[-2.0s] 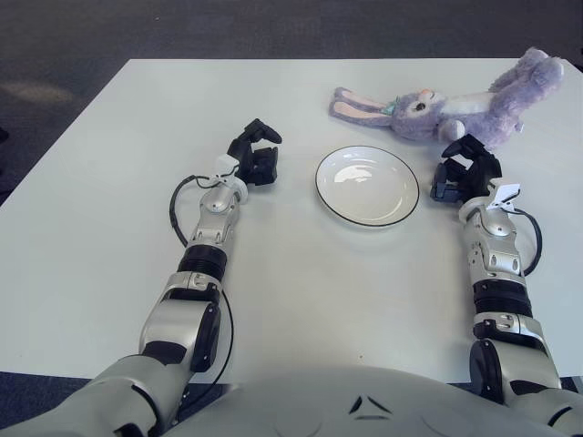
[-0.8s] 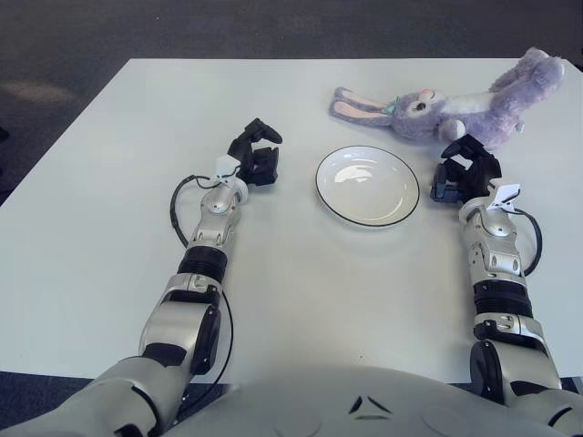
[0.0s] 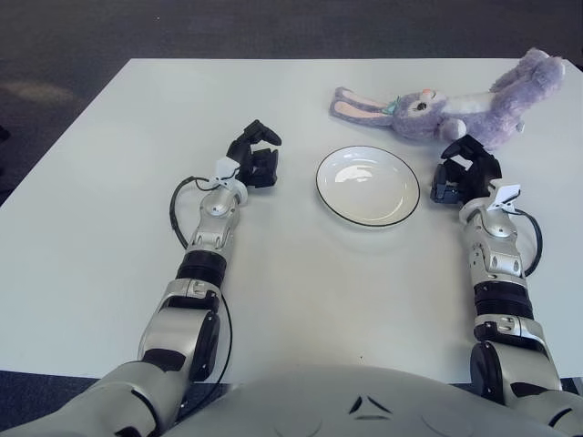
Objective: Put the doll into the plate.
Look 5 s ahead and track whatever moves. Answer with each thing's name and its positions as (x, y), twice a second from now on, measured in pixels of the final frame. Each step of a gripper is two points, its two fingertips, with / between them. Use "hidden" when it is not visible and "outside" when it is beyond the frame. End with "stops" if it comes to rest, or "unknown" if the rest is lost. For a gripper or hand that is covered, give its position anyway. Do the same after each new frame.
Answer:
left gripper: (276, 150)/(281, 143) (277, 151)/(281, 144) (278, 152)/(282, 145) (279, 151)/(282, 145) (279, 151)/(282, 145) (281, 150)/(285, 143) (283, 150)/(287, 143) (285, 149)/(289, 141) stops
right gripper: (440, 165)/(442, 157) (440, 165)/(441, 157) (444, 165)/(438, 162) (450, 165)/(446, 156) (461, 164)/(459, 151) (476, 156)/(483, 139) (484, 150)/(502, 135) (478, 156)/(503, 134) (468, 170)/(501, 126) (470, 171)/(501, 109) (470, 163)/(498, 90)

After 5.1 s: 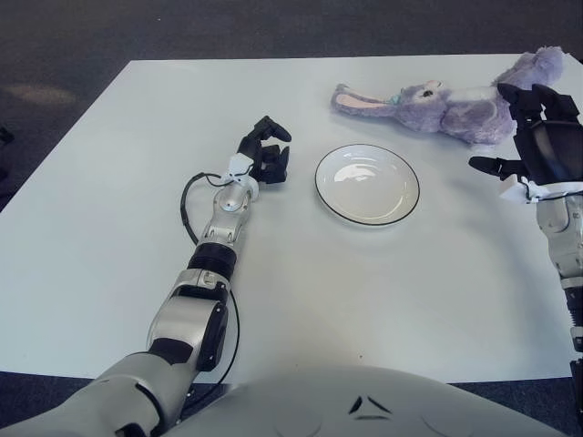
left gripper: (288, 147)/(291, 140) (289, 148)/(292, 141) (290, 149)/(293, 141) (292, 150)/(294, 141) (295, 151)/(297, 142) (295, 152)/(297, 142) (295, 152)/(297, 142) stops
right gripper: (469, 161)/(497, 86) (468, 149)/(488, 76) (467, 137)/(478, 66) (465, 130)/(470, 65) (460, 131)/(465, 77) (455, 133)/(461, 86) (451, 137)/(462, 90) (450, 142)/(464, 95) (452, 145)/(468, 98) (457, 150)/(474, 103) (462, 150)/(477, 106)

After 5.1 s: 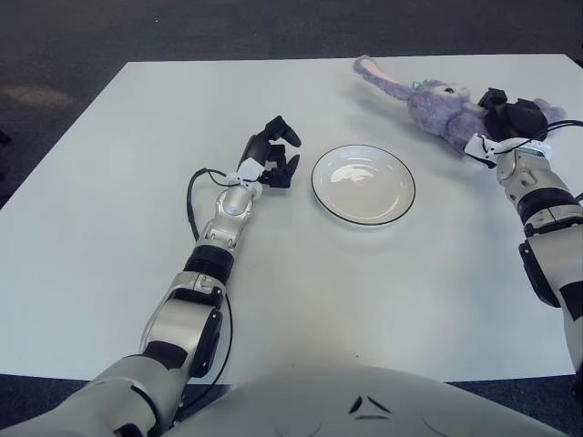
purple plush rabbit doll: (462, 114) (460, 114) (450, 106) (427, 90) (397, 88) (382, 95) (370, 118) (359, 144) (348, 170) (346, 175) (345, 174)
right gripper: (464, 150)/(478, 106) (466, 147)/(479, 104) (461, 133)/(471, 90) (443, 118)/(451, 70) (425, 121)/(427, 67) (415, 129)/(413, 74) (408, 150)/(401, 97) (401, 175)/(388, 125) (394, 200)/(375, 152) (392, 204)/(365, 151) (391, 203)/(355, 143)

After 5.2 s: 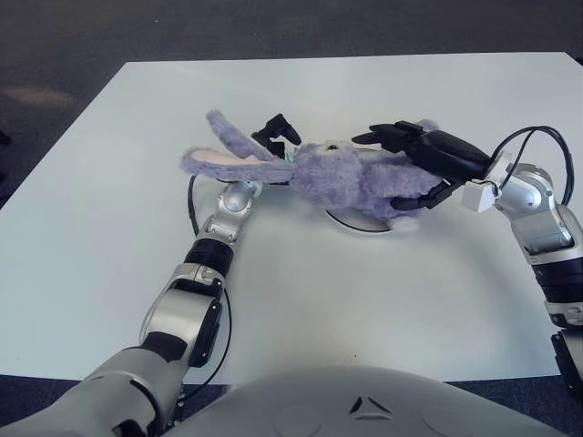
left gripper: (300, 154)/(300, 144) (301, 153)/(301, 143) (301, 153)/(301, 143) (301, 153)/(301, 143) (302, 153)/(303, 143) (300, 154)/(301, 144) (297, 151)/(298, 142) (284, 144)/(287, 139) (275, 139)/(279, 135) (261, 131)/(267, 127) (240, 124)/(250, 120)
right gripper: (391, 202)/(352, 139) (414, 171)/(377, 87) (452, 127)/(428, 35) (508, 76)/(452, 32) (530, 54)/(477, 34) (543, 73)/(495, 75) (533, 94)/(514, 97) (520, 118)/(517, 119) (506, 127)/(506, 124) (496, 132)/(496, 128) (486, 141)/(485, 138)

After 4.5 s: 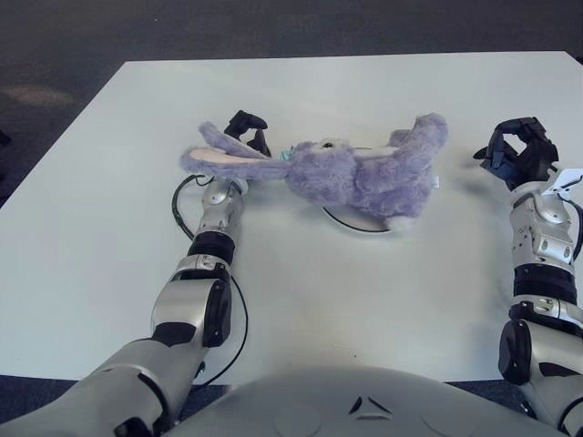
left gripper: (261, 131)/(267, 127) (240, 124)/(250, 120) (222, 120)/(226, 117) (198, 119)/(200, 115) (174, 118)/(174, 114) (153, 105)/(152, 102) (181, 101)/(187, 96) (217, 130)/(221, 128) (216, 135)/(221, 132) (218, 136)/(222, 133) (214, 139)/(218, 136)
right gripper: (496, 132)/(496, 128) (486, 141)/(485, 138) (484, 141)/(482, 138) (482, 141)/(481, 138) (481, 141)/(479, 138) (481, 142)/(479, 139) (478, 144)/(475, 140) (477, 146)/(475, 142) (496, 152)/(496, 147) (500, 156)/(500, 151) (502, 158)/(501, 153)

